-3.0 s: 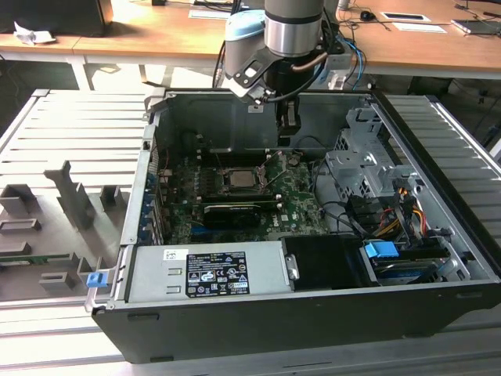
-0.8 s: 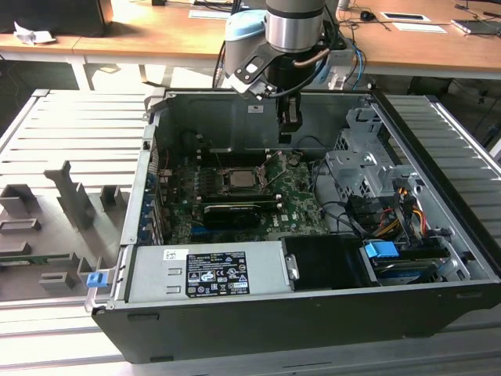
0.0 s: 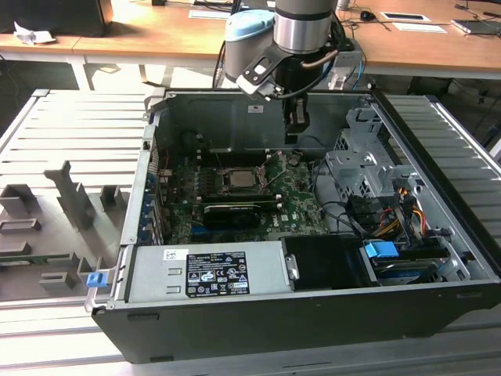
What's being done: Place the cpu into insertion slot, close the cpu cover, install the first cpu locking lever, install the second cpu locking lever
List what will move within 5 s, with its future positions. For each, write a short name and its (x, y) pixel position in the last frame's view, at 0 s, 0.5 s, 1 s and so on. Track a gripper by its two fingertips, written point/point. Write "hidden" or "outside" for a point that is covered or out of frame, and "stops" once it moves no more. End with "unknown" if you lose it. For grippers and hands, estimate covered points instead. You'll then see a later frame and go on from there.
gripper: (290, 144)/(290, 144) (291, 147)/(290, 146) (290, 148)/(290, 148) (290, 149)/(290, 149) (292, 151)/(292, 151) (292, 152)/(292, 151) (294, 152)/(294, 151) (296, 152)/(296, 152) (295, 160)/(295, 160) (294, 163)/(294, 162) (291, 163)/(291, 162)

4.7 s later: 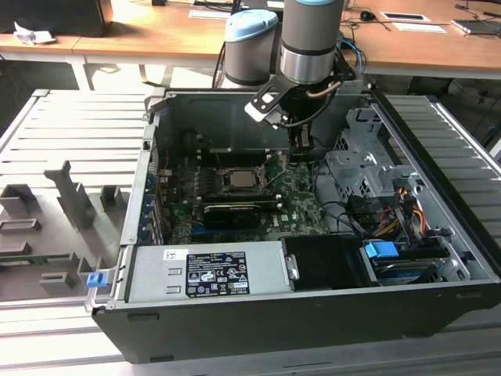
metal CPU socket cover: (272, 169) (271, 169) (270, 168) (269, 168) (268, 168) (267, 167) (265, 167) stops
gripper: (294, 163)/(294, 162) (290, 163)/(290, 163) (287, 163)/(287, 163) (284, 163)/(284, 163) (283, 163)/(283, 163) (281, 163)/(281, 163) (279, 163)/(279, 163) (277, 163)/(277, 163) stops

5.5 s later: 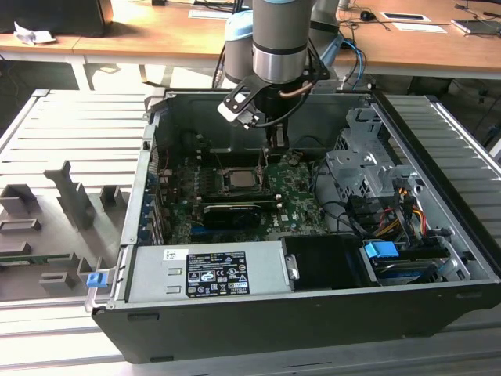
metal CPU socket cover: (261, 167) (257, 167) (250, 171) (243, 179) stops
gripper: (274, 163)/(274, 163) (273, 163)/(273, 163) (272, 163)/(272, 163) (271, 163)/(271, 163) (269, 163)/(269, 163) (267, 167)/(267, 166) (259, 168)/(259, 168) (255, 169)/(255, 169) (251, 170)/(251, 170) stops

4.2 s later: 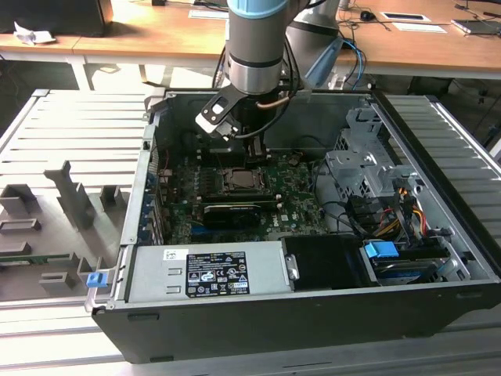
gripper: (250, 170)/(250, 170) (249, 170)/(249, 170) (248, 170)/(248, 170) (248, 170)/(247, 170) (247, 170)/(247, 170) (246, 170)/(246, 170) (245, 170)/(245, 170) (245, 170)/(245, 170) (244, 170)/(244, 170) (241, 170)/(241, 170) (240, 170)/(240, 170)

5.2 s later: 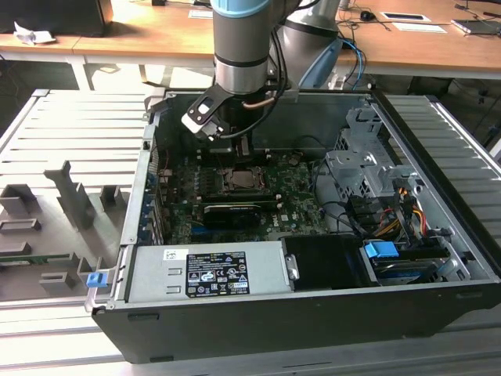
gripper: (239, 170)/(239, 170) (239, 170)/(239, 170) (239, 166)/(239, 166) (239, 159)/(239, 159) (240, 152)/(240, 151) stops

